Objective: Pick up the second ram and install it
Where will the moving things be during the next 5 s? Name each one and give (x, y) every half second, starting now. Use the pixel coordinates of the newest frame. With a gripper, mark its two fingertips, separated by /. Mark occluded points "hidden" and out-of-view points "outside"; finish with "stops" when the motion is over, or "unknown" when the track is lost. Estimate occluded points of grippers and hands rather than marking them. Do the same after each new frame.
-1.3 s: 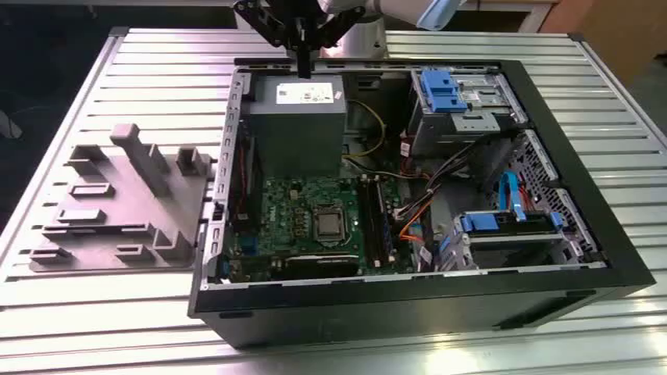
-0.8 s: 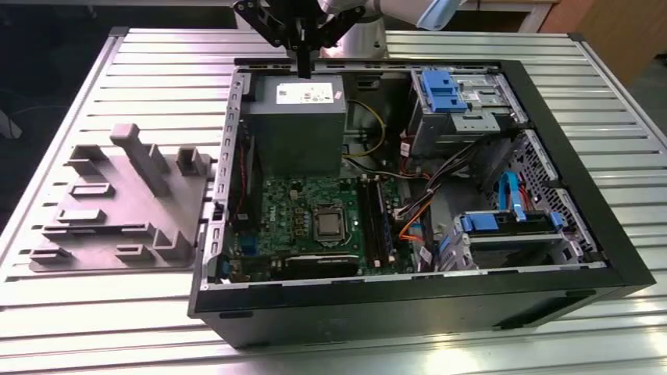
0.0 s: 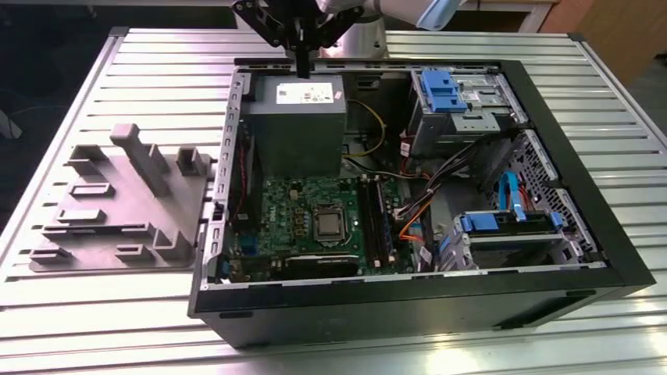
gripper: (304, 86)/(304, 86) (299, 86)/(299, 86) (294, 87)/(294, 87) (289, 87)/(289, 87) (287, 87)/(287, 87) (284, 87)/(284, 87) (281, 88)/(281, 88) (277, 88)/(277, 88) (273, 88)/(273, 88) (269, 89)/(269, 89) (263, 90)/(263, 90)

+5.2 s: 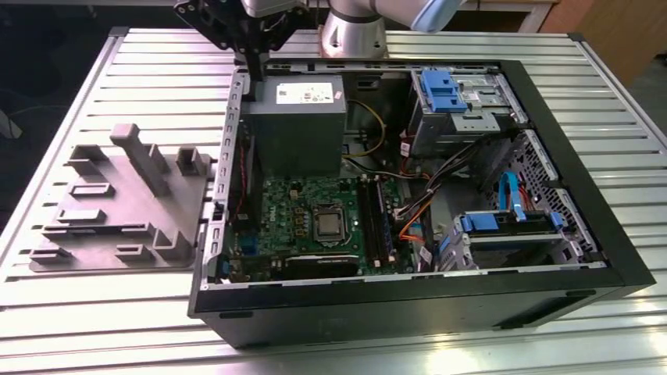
gripper: (259, 90)/(259, 90) (247, 91)/(247, 91) (240, 92)/(239, 92) (239, 92)/(239, 92) (239, 92)/(239, 92) (234, 94)/(233, 94) (228, 97)/(227, 97) (221, 99)/(221, 99) (216, 102)/(216, 102) (212, 104)/(212, 104) (207, 107)/(207, 107)

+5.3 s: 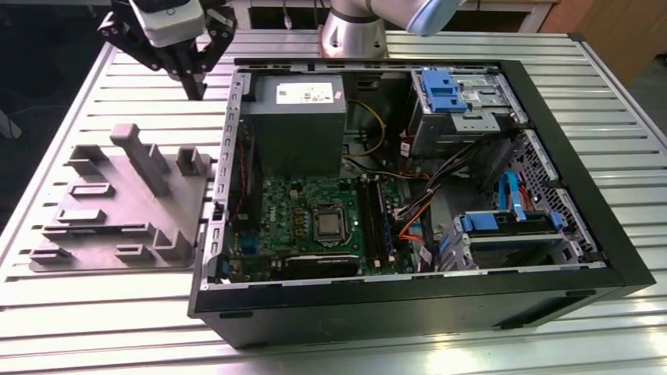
gripper: (202, 109)/(202, 109) (196, 113)/(196, 113) (188, 116)/(188, 116) (180, 121)/(180, 121) (173, 126)/(173, 126) (168, 132)/(168, 132) (164, 138)/(164, 138) (160, 143)/(160, 143) (155, 147)/(155, 147) (148, 152)/(148, 152) (141, 157)/(141, 157)

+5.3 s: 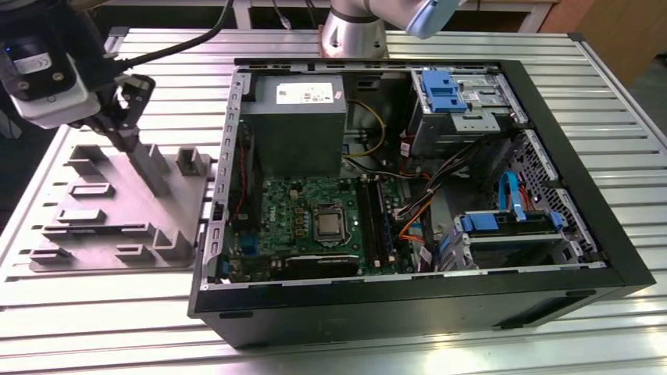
gripper: (136, 160)/(136, 160) (129, 166)/(129, 166) (120, 171)/(119, 171) (111, 174)/(111, 174) (102, 179)/(101, 179) (96, 183)/(96, 183) (92, 188)/(92, 188) (93, 192)/(92, 192) (90, 196)/(90, 196) stops

